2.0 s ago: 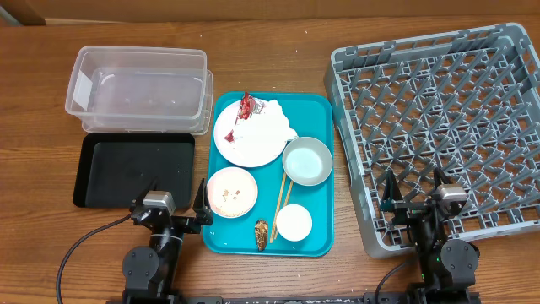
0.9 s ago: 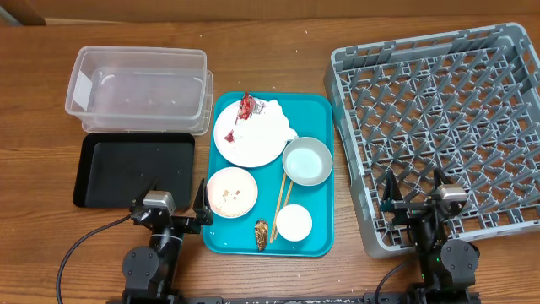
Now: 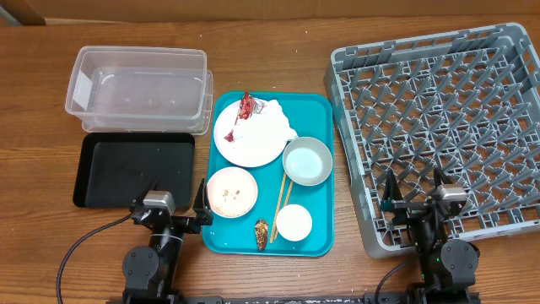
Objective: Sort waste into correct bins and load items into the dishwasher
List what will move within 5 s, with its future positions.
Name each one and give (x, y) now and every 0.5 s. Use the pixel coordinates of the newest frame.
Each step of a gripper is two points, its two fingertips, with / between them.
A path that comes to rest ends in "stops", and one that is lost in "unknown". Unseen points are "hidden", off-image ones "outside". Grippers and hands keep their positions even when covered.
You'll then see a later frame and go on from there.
red foil wrapper: (245, 113) (245, 113) (245, 113) (245, 113) (245, 113) (245, 113) (245, 113) hidden hidden (115, 66) (115, 103)
crumpled white napkin: (267, 127) (267, 127) (267, 127) (267, 127) (267, 127) (267, 127) (267, 127) (245, 116) (193, 88) hidden hidden
robot's left gripper: (160, 178)/(203, 180) (160, 178)/(203, 180) (163, 179)/(205, 181) (160, 169)/(205, 171) (158, 146)/(204, 145) (211, 104)/(248, 108) (238, 131)/(266, 135) (245, 136)/(245, 136) (190, 86)/(190, 86) (131, 88)/(152, 83) (141, 103)/(170, 97)
robot's right gripper: (389, 171)/(433, 170) (389, 171)/(433, 170) (387, 174)/(428, 174) (395, 165)/(437, 172) (395, 158)/(440, 169) (396, 159)/(441, 170) (395, 161)/(440, 172) stops

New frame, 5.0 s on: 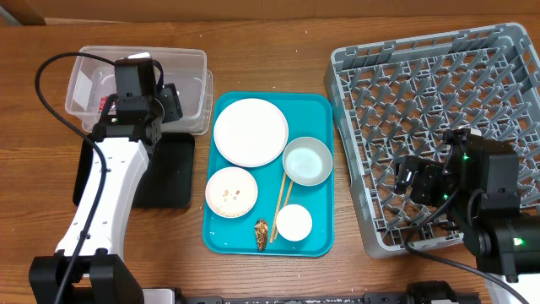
pink bowl: (231, 192) (231, 192) (231, 192) (231, 192) (231, 192) (230, 192) (216, 186) (179, 165) (172, 159) (165, 155) (157, 152)
rice: (231, 195) (231, 195) (231, 195) (231, 195) (231, 195) (230, 195) (217, 190) (179, 170) (165, 172) (156, 183) (154, 181)
robot's left gripper: (141, 103)/(170, 97) (177, 115)/(204, 112) (233, 145)/(258, 149) (234, 181)/(260, 185) (247, 185)/(272, 191) (256, 202)/(257, 202) (243, 189)/(243, 189) (198, 156)/(199, 156) (181, 152)/(181, 152) (165, 147)/(165, 147) (154, 149)/(154, 149)

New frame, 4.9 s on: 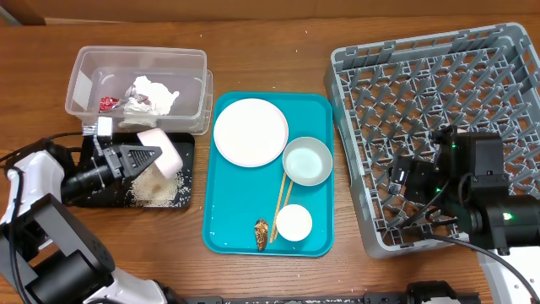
pink bowl: (160, 152) (146, 151) (146, 150) (164, 150) (205, 164) (227, 176) (231, 182) (234, 188) stops
white cup: (294, 222) (294, 222) (294, 222) (294, 222) (294, 222) (294, 222) (294, 222) (294, 222) (292, 221) (294, 222) (299, 177)
robot's left gripper: (159, 149)/(159, 149) (145, 148)/(145, 148) (145, 147)/(145, 147) (158, 149)/(158, 149) (224, 164)/(224, 164) (253, 189)/(253, 189) (244, 189)/(269, 192) (271, 193)/(293, 200) (267, 210)/(284, 218) (277, 213)/(277, 213) (285, 176)/(286, 176)
robot's right gripper: (388, 169)/(432, 181) (388, 169)/(432, 181) (388, 169)/(432, 181) (388, 169)/(432, 181) (388, 168)/(432, 180) (388, 168)/(432, 179) (388, 168)/(432, 179) (388, 168)/(432, 179) (388, 168)/(432, 179) (388, 168)/(432, 179) (410, 153)/(455, 172)

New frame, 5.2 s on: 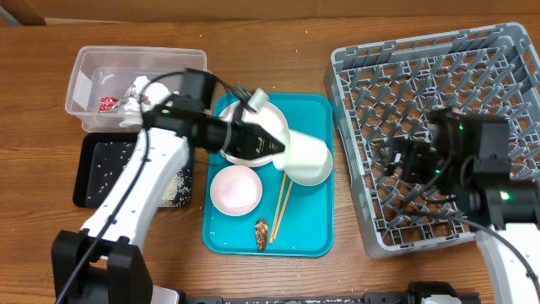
white cup: (302, 152) (303, 139) (307, 142) (309, 146) (318, 145) (411, 124) (496, 129) (513, 173) (510, 180) stops
robot's left gripper: (283, 145)/(283, 145) (286, 137)/(286, 137) (291, 141)/(291, 141) (295, 144)/(295, 144) (287, 149)/(295, 147) (209, 150)/(232, 147) (187, 150)/(216, 146) (186, 152)/(216, 149) (186, 152)/(216, 149) (179, 159)/(212, 155) (178, 159)/(211, 155)
robot's right gripper: (371, 148)/(409, 153) (336, 153)/(341, 139) (317, 165)/(318, 147) (314, 162)/(315, 149) (313, 158)/(318, 149) (395, 126)/(420, 134) (516, 152)/(538, 176) (507, 166)/(527, 189) (497, 154)/(526, 191) (439, 126)/(464, 151) (327, 141)/(359, 144)

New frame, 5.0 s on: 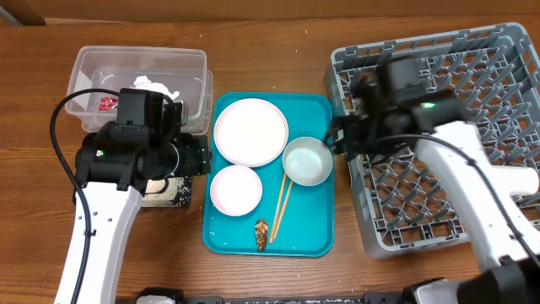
pale grey bowl: (307, 160) (307, 160) (306, 161) (323, 142) (397, 66) (489, 27) hidden hidden hidden hidden (468, 90)
robot's left gripper: (178, 159)/(211, 155) (178, 159)/(211, 155) (178, 159)/(211, 155) (178, 159)/(211, 155) (178, 158)/(212, 154) (178, 158)/(212, 154) (178, 158)/(212, 154) (178, 158)/(212, 154) (177, 158)/(212, 154) (176, 159)/(213, 154) (150, 177)/(192, 163)
robot's right gripper: (323, 144)/(356, 146) (309, 164)/(338, 168) (321, 173)/(326, 173) (335, 162)/(335, 162) (432, 76)/(433, 77) outside outside (527, 95)/(528, 95) (475, 105)/(495, 111) (444, 90)/(478, 108) (328, 136)/(361, 142)

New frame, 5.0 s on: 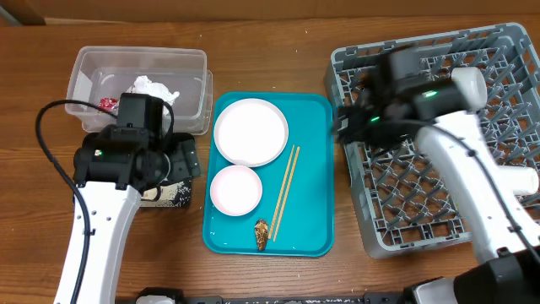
pink bowl: (235, 190) (236, 190) (243, 190) (286, 161) (439, 46) (446, 61) (451, 73) hidden hidden hidden (402, 89)
robot's left gripper: (150, 177)/(192, 163) (134, 184)/(177, 162) stops
robot's right gripper: (328, 136)/(361, 142) (262, 188)/(290, 182) (264, 193)/(266, 193) (294, 158)/(294, 158) (445, 63)/(446, 64) (474, 74)/(475, 74) (450, 94)/(451, 94) (413, 116)/(422, 118) (390, 113)/(410, 119) (314, 147)/(336, 150) (286, 189)/(306, 191)

